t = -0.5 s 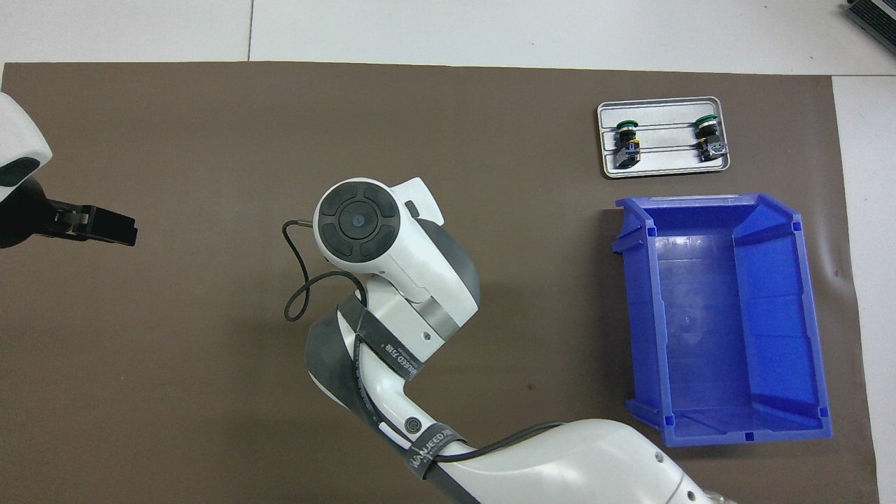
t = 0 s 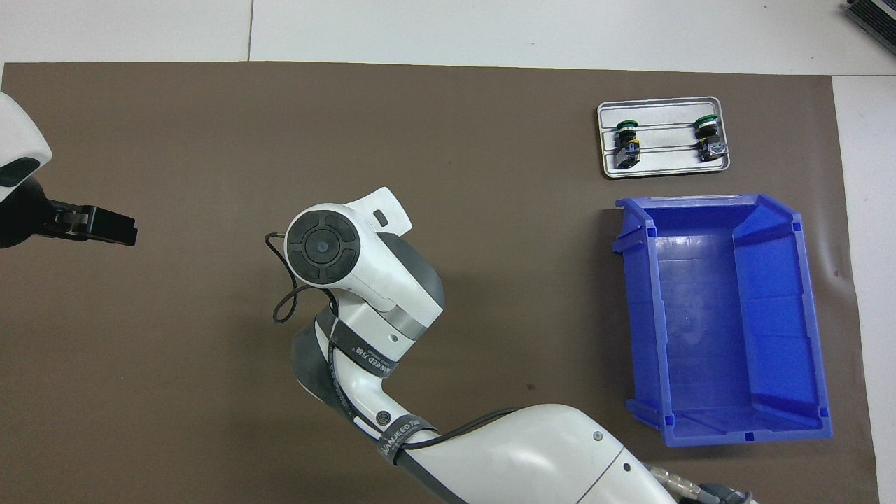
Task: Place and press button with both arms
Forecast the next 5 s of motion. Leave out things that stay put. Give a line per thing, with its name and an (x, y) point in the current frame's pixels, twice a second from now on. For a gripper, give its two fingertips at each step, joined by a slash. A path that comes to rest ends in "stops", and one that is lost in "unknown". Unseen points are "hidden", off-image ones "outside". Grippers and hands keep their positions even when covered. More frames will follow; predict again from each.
green-capped push button: hidden hidden hidden hidden hidden hidden (598, 184) (679, 195) (692, 217) (703, 238) (682, 236)
robot's right gripper: (384, 244)/(339, 235) (371, 254)/(330, 249) (373, 250)/(336, 246) (366, 249)/(344, 247) (388, 217)/(364, 213) (505, 186)/(481, 176) (636, 181)/(613, 163) (721, 198)/(699, 180) (752, 217)/(725, 213) (726, 228)/(701, 231) (708, 221)/(686, 225)

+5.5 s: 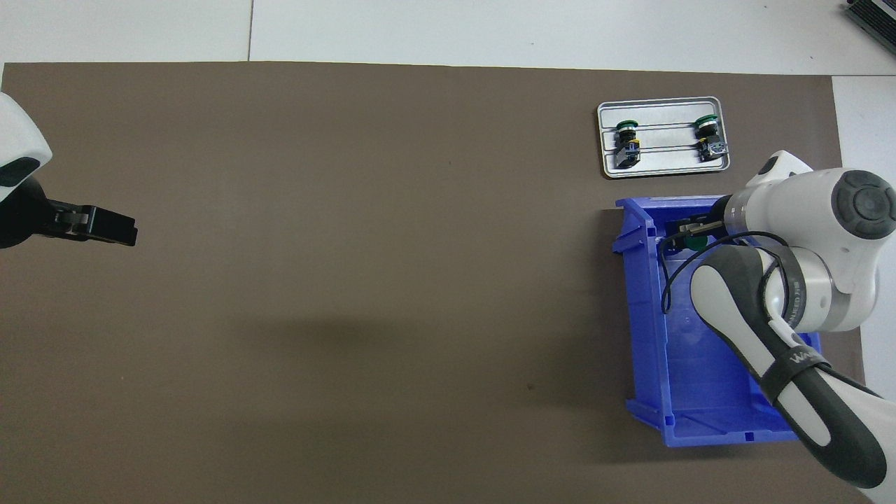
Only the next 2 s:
robot's right gripper: (715, 220)/(677, 226) (747, 219)/(692, 217) (795, 204)/(724, 195) (810, 230)/(733, 219) (807, 237)/(731, 226)

